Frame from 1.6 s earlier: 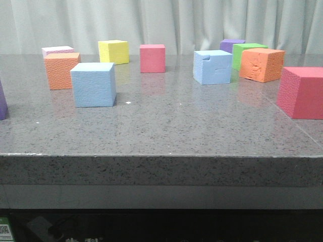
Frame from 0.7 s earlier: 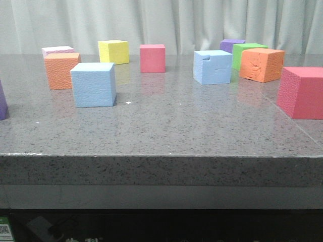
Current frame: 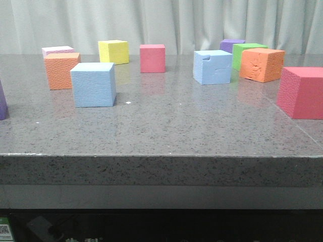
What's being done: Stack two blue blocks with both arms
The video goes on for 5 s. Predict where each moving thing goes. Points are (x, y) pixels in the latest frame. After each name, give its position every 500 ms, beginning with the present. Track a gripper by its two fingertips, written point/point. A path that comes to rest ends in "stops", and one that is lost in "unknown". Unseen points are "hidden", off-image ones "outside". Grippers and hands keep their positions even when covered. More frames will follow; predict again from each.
right gripper: outside outside outside outside outside outside outside outside outside (215, 16)/(254, 13) (207, 36)/(243, 34)

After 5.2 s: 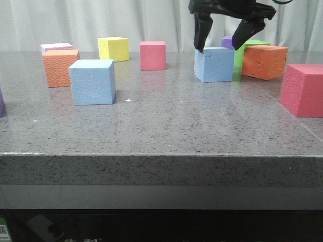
dented light blue foam block: (214, 65) (215, 64) (217, 62) (196, 49) (175, 56) (171, 69) (172, 78) stops
right gripper: (200, 51)/(235, 49) (203, 57)/(232, 52) (205, 59)/(230, 52) (183, 44)/(210, 37) (161, 50)/(189, 43) (155, 60)/(185, 54) (151, 62)/(188, 59) (155, 41)/(184, 40) (170, 26)/(174, 28) outside outside

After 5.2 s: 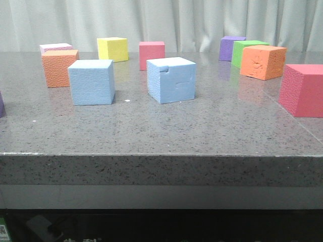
light blue foam block: (92, 82) (92, 82) (92, 82) (92, 82) (92, 82) (92, 82) (93, 82) (95, 82) (110, 42) (135, 17) (156, 29)
left gripper: outside outside outside outside (44, 27)/(105, 20) (57, 58)/(116, 56) (68, 73)/(121, 73) (74, 74)/(116, 79) (88, 31)/(129, 37) (112, 5)/(154, 7) (135, 18)/(176, 20)

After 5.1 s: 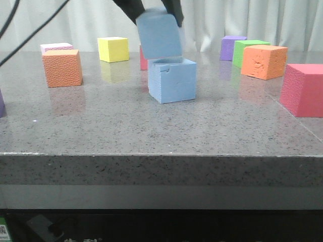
light blue foam block: (160, 34) (163, 40) (161, 41) stops
left gripper: (140, 24)/(180, 26) (142, 33)/(184, 34) (141, 41)/(190, 33) (140, 35)/(192, 26) (140, 25)/(193, 15) outside outside outside outside outside outside

